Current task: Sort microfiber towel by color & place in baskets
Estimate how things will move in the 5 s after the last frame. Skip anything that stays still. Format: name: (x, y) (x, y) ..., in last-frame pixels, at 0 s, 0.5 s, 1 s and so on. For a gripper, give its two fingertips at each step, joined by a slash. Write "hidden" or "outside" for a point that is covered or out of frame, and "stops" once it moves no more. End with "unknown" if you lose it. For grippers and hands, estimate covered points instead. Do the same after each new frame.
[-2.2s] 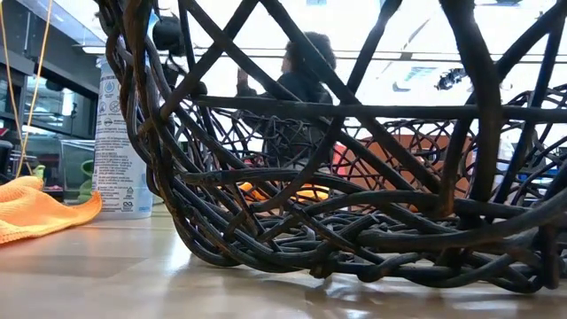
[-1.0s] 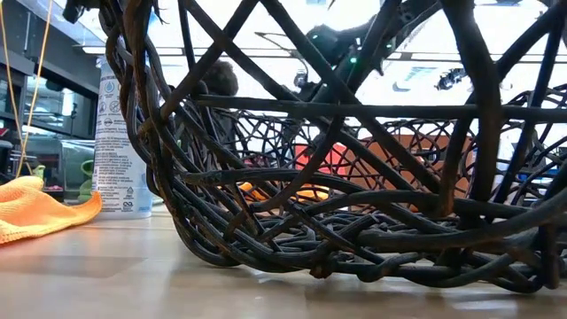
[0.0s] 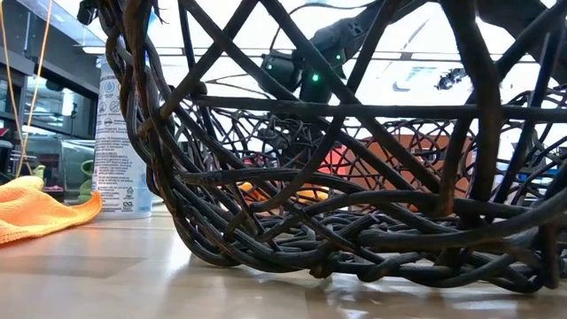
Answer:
orange microfiber towel: (283, 191) (286, 89) (379, 88) (386, 131) (397, 147) hidden hidden hidden hidden hidden hidden
right gripper: (283, 188)/(289, 189) (297, 53)/(302, 56) (381, 53)/(386, 55) (389, 109)/(394, 110) (402, 110)/(411, 116) (412, 60)/(427, 81) outside outside outside outside outside

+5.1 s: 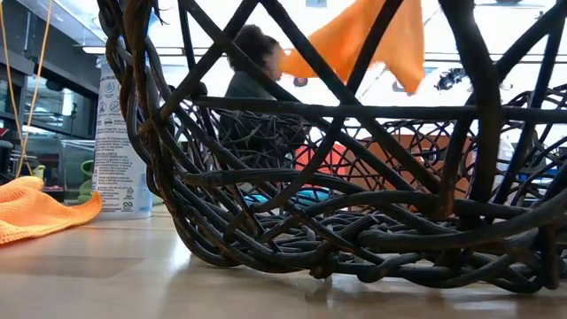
orange microfiber towel: (365, 43) (416, 96) (392, 113) (400, 147) (415, 158) stops
orange microfiber towel: (34, 211) (34, 211) (34, 211) (34, 211) (34, 211) (34, 211) (34, 211) (34, 211) (34, 211) (33, 209) (131, 136)
right gripper: outside (394, 45)/(399, 46) (398, 79)/(403, 80) (386, 124)/(398, 128) (384, 113)/(402, 122) (373, 74)/(389, 87) (368, 56)/(383, 73) (364, 39)/(378, 60) (365, 39)/(380, 61) (365, 39)/(380, 61) (363, 36)/(377, 50)

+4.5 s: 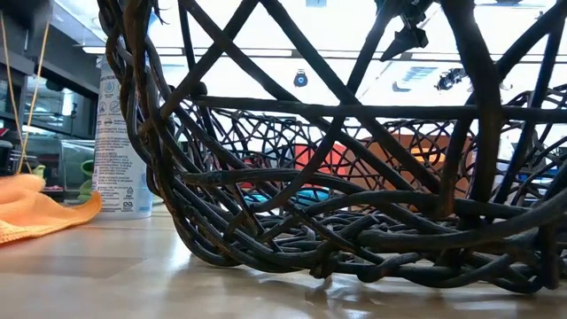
orange microfiber towel: (33, 209) (131, 136) (229, 63) (308, 53) (373, 86) (394, 101) (432, 82) (434, 97) (424, 123) (421, 141) (422, 143)
left gripper: outside outside outside outside (395, 12)/(392, 16) (400, 45)/(397, 49) outside outside outside (402, 97)/(383, 113) (314, 56)/(303, 43)
right gripper: (365, 39)/(380, 61) (363, 36)/(377, 50) (361, 32)/(375, 38) outside outside outside outside outside outside outside (362, 46)/(372, 61)

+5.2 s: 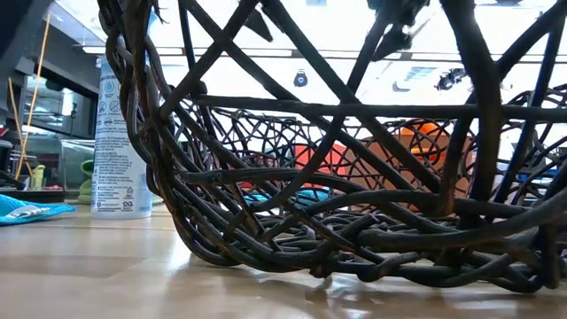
blue microfiber towel: (287, 198) (287, 198) (287, 198) (302, 150) (340, 32) (326, 62) (365, 143) (377, 159) stops
right gripper: (362, 46)/(372, 61) (291, 103)/(312, 115) (270, 186)/(301, 190) (283, 191)/(291, 192) outside outside outside outside outside outside outside

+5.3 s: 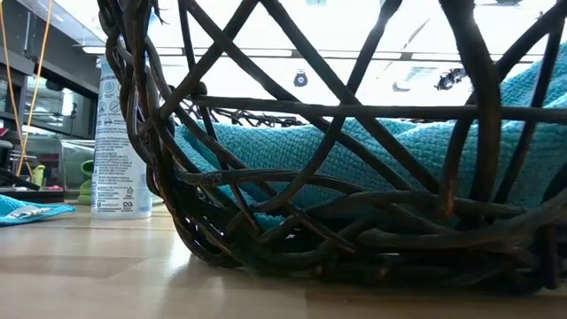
blue microfiber towel: hidden (369, 17) (328, 67) (330, 93) (310, 111) stops
blue microfiber towel: (25, 211) (25, 211) (25, 211) (25, 211) (25, 211) (25, 211) (25, 208) (25, 204) hidden (306, 16) (332, 31)

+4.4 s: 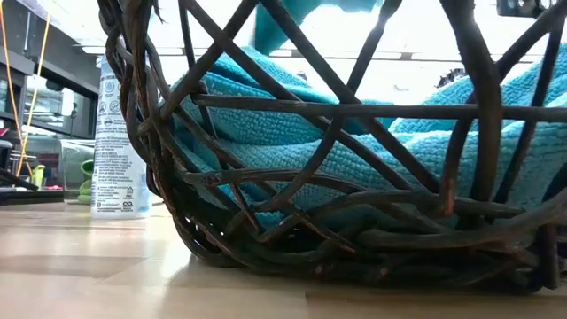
blue microfiber towel: (377, 166) (377, 166) (377, 166) (377, 166) (377, 166) (377, 166) (377, 166) (373, 164) (353, 160) (346, 159) (346, 159)
blue microfiber towel: (310, 111) (310, 111) (310, 111) (310, 111) (310, 111) (310, 111) (310, 111) (294, 109) (221, 115) (195, 122) (195, 122)
blue microfiber towel: (301, 12) (327, 28) (352, 44) (375, 65) (385, 96) (385, 96) (385, 96) (379, 97) (324, 103) (297, 108) (297, 108)
black wicker basket: (359, 142) (359, 142) (359, 142) (359, 142) (359, 142) (359, 142) (359, 142) (350, 143) (306, 147) (288, 149) (288, 149)
right gripper: outside outside outside outside outside (402, 79)/(425, 92) (361, 97)/(383, 110) (371, 114)/(393, 121) (377, 92)/(397, 98) outside outside

